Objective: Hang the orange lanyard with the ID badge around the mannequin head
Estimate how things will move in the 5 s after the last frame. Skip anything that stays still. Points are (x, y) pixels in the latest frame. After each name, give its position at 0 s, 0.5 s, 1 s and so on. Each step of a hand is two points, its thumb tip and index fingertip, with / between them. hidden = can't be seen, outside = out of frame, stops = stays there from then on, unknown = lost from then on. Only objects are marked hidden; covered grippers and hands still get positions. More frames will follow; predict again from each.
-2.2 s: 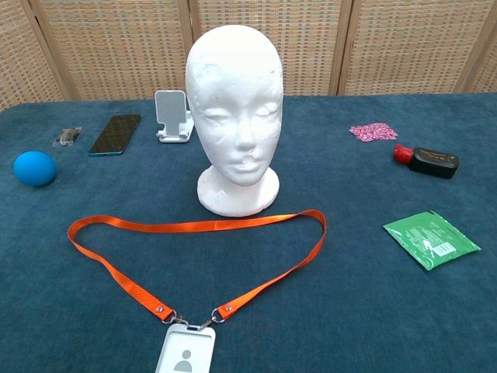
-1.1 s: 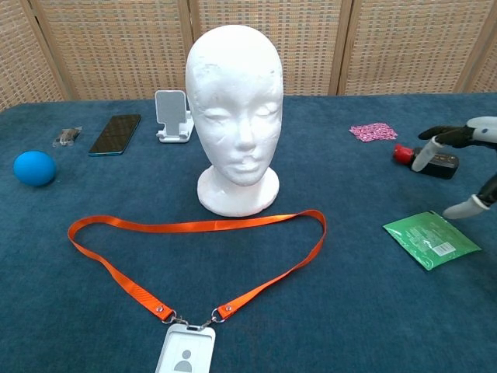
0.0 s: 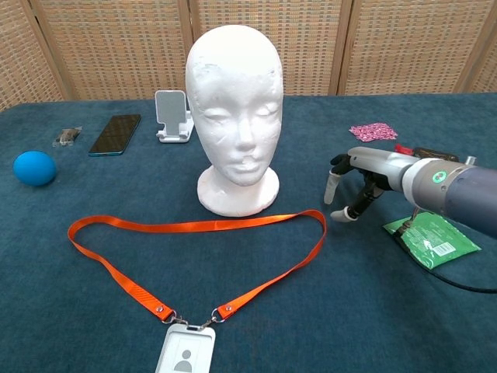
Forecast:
orange lanyard with ID badge: (191, 286) (191, 285) (191, 285) (191, 285) (192, 286) (196, 286) (199, 286) (201, 286) stops
left robot hand: outside outside outside outside outside outside outside (81, 204)/(99, 181) (102, 216)/(113, 205) (113, 222)/(120, 215) (116, 221)/(120, 218)
right robot hand: (332, 215)/(328, 203) (314, 217)/(313, 205) (306, 211)/(306, 201) (302, 218)/(303, 209) (306, 217)/(310, 214) (314, 217)/(317, 214) (319, 216)/(322, 213) (321, 216)/(324, 213) (322, 220)/(325, 217) (323, 222)/(326, 218) (324, 225)/(327, 222)

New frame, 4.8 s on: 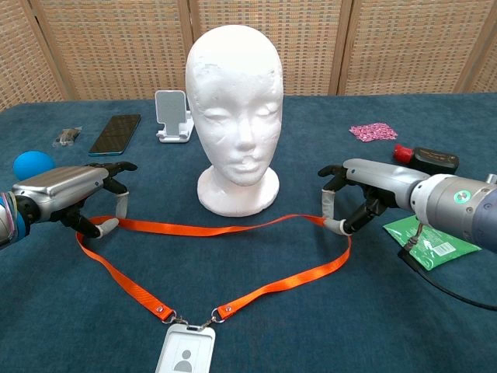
orange lanyard with ID badge: (203, 288) (203, 289) (203, 291) (204, 269) (223, 200) (237, 128) (241, 107) (244, 109) (250, 127) (265, 186) (265, 186)
left robot hand: (117, 221)/(121, 218) (114, 221)/(118, 218) (104, 208)/(109, 206) (99, 169)/(105, 167) (97, 85)/(103, 81) (106, 28)/(110, 23) (118, 9)/(121, 4) (137, 19)/(140, 13) (147, 50)/(154, 44) (149, 73)/(159, 0) (63, 74)/(74, 0)
right robot hand: (325, 222)/(328, 219) (323, 230)/(326, 227) (328, 255)/(329, 250) (333, 211)/(334, 206) (334, 77)/(336, 70) (342, 0)/(344, 0) (346, 0)/(346, 0) (342, 0)/(343, 0) (349, 20)/(351, 16) (356, 47)/(346, 0) (412, 48)/(404, 0)

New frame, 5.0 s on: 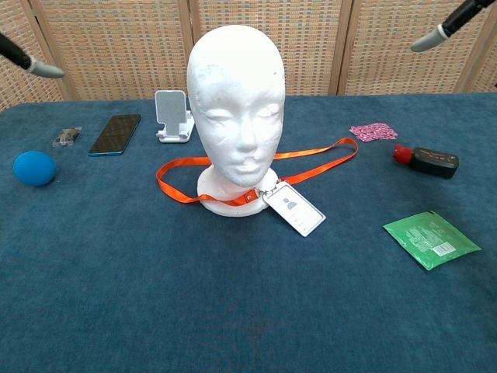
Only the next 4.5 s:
orange lanyard with ID badge: (265, 186) (265, 186) (265, 186) (265, 186) (265, 187) (264, 190) (262, 214) (264, 256) (263, 260) (263, 260)
right robot hand: (412, 48)/(404, 0) (476, 112)/(440, 44) (457, 175)/(402, 134) (375, 219)/(327, 190) (341, 236)/(300, 211) (336, 247)/(297, 225) (340, 281)/(294, 263) (335, 340)/(285, 334) (324, 300)/(273, 295) (461, 176)/(402, 155)

